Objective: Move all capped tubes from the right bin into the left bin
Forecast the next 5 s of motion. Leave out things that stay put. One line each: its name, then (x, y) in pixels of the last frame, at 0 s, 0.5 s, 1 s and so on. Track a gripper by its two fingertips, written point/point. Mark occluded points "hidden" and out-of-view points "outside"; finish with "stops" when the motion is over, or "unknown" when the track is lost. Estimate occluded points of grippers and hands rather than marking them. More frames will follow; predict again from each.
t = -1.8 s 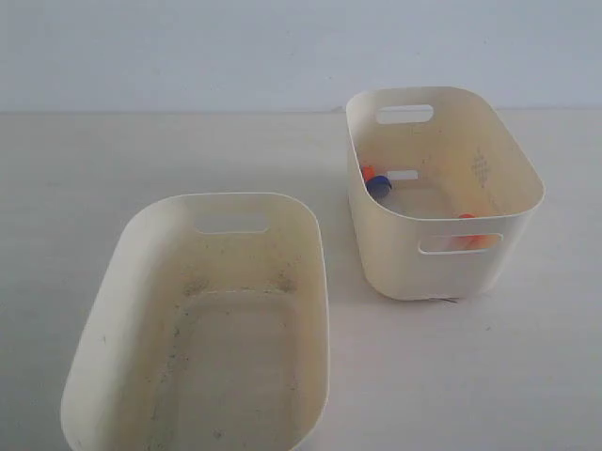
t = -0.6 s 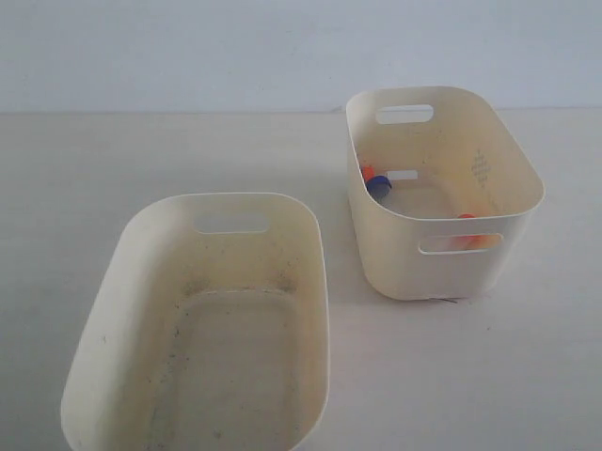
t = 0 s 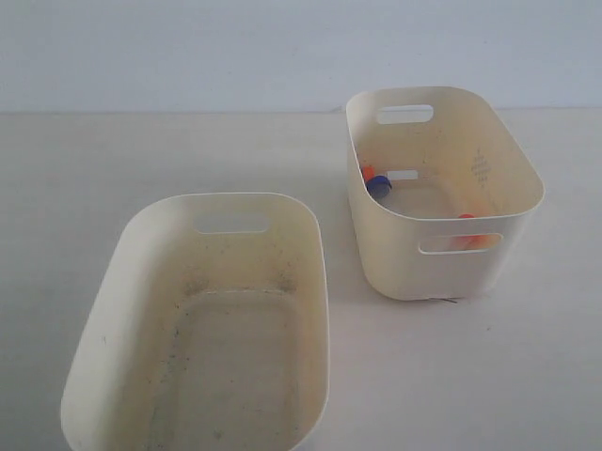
robot's right gripper: outside outside outside outside outside outside outside outside (495, 33)/(495, 33) (450, 118)/(450, 118) (425, 144)/(438, 141)

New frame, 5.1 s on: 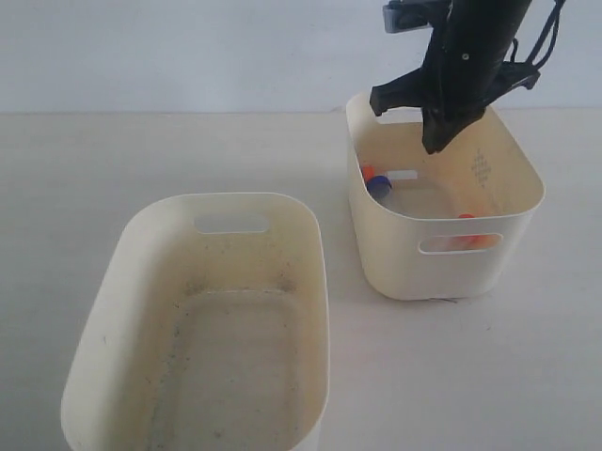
blue-capped clear tube: (388, 204) (388, 204) (388, 204) (388, 204) (388, 204) (386, 205) (388, 205) (403, 163) (430, 155) (435, 190) (363, 241)
orange-capped labelled tube: (393, 176) (393, 176) (393, 176) (393, 176) (393, 176) (388, 178) hidden (376, 175) stops
orange-capped clear tube: (464, 236) (464, 236) (464, 236) (464, 236) (464, 236) (459, 235) (452, 233) stops
cream bin with checkered mark: (442, 194) (442, 194) (442, 194) (443, 194) (443, 194) (436, 194) (428, 194) stops
robot's right gripper: (430, 145)/(432, 145) (428, 181)/(428, 181) (417, 186)/(417, 186) (414, 183)/(414, 183) (409, 199)/(411, 199) (378, 199)/(421, 197) (377, 216)/(400, 215) (385, 164)/(410, 162) (426, 164)/(455, 159) (385, 198)/(412, 194) (211, 209)/(246, 192)

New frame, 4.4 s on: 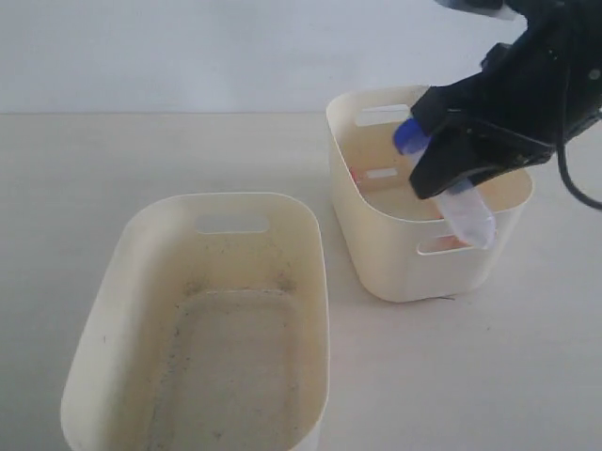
blue-capped clear tube: (445, 183) (372, 234) (300, 284) (233, 332) (242, 330) (251, 329) stops
robot's right gripper: (412, 185)/(441, 182) (213, 217)/(248, 200) (227, 214)/(236, 211) (367, 119)/(368, 119) (411, 112)/(412, 112) (400, 159)/(401, 159) (406, 178)/(407, 178) (383, 152)/(384, 152) (396, 176)/(396, 176) (397, 185)/(397, 185) (374, 202)/(378, 203)

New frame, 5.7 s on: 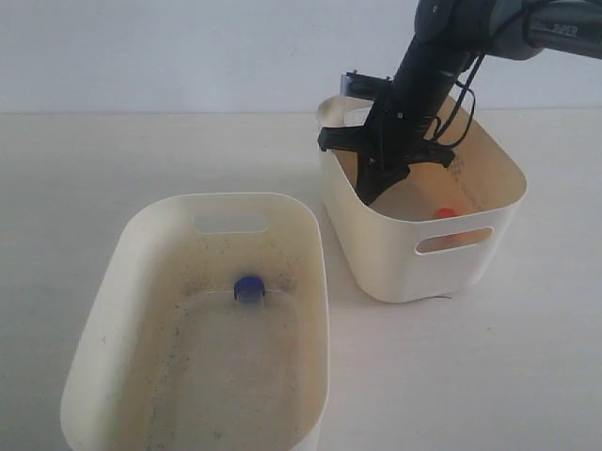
blue-capped clear tube: hidden hidden hidden hidden hidden hidden hidden hidden hidden (382, 177) (360, 161)
orange-capped labelled tube: hidden (367, 177) (367, 177) hidden (360, 176) hidden hidden hidden hidden hidden (355, 178)
orange-capped clear tube: (445, 231) (445, 231) (445, 231) (445, 231) (439, 230) (435, 229) (434, 228) stops
cream bin with checkered mark: (419, 195) (419, 195) (419, 195) (419, 195) (412, 195) (408, 195) stops
robot's right gripper: (359, 202)/(362, 202) (377, 179)/(379, 178) (378, 196)/(383, 196) (359, 205)/(392, 206) (344, 215)/(377, 218) (340, 219)/(372, 221) (337, 209)/(377, 210) (355, 220)/(398, 219) (364, 242)/(387, 241) (361, 181)/(384, 178) (345, 96)/(371, 96)

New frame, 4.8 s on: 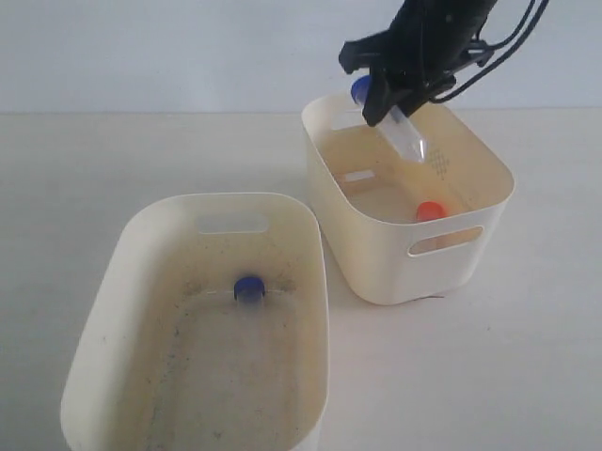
blue-capped clear tube: (252, 329) (256, 330) (259, 331) (268, 330) (278, 329) (284, 328) stops
blue-capped clear tube: (388, 119) (318, 224) (247, 329) (220, 362) (204, 377) (195, 385) stops
robot's right gripper: (366, 118)/(391, 115) (245, 181)/(274, 174) (188, 266)/(239, 241) (359, 154)/(359, 153) (406, 124)/(406, 124) (387, 158)/(387, 158) (379, 175)/(379, 175) (369, 183)/(368, 173) (367, 193)/(364, 168) (366, 193)/(363, 159) (366, 204)/(362, 165)

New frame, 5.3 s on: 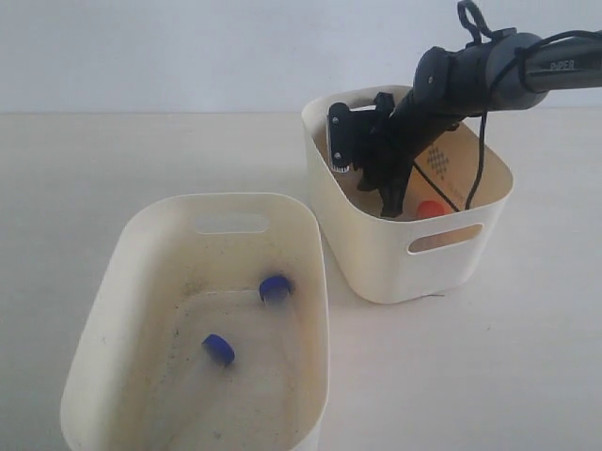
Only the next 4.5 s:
orange-capped labelled tube: (355, 178) (355, 177) (352, 178) (348, 181) (349, 180) (349, 180) (349, 181) (351, 186) (365, 158) (376, 95)
orange-capped clear tube: (430, 225) (429, 226) (420, 227) (409, 231) stops
cream bin with checkered mark: (405, 195) (405, 194) (396, 193) (383, 193) stops
robot's right gripper: (364, 193)/(363, 171) (364, 201)/(363, 171) (363, 206)/(364, 176) (374, 206)/(374, 206) (370, 203)/(370, 203) (358, 201)/(361, 172) (348, 202)/(352, 173) (352, 201)/(354, 180) (358, 180)/(361, 158) (360, 104)/(370, 81)

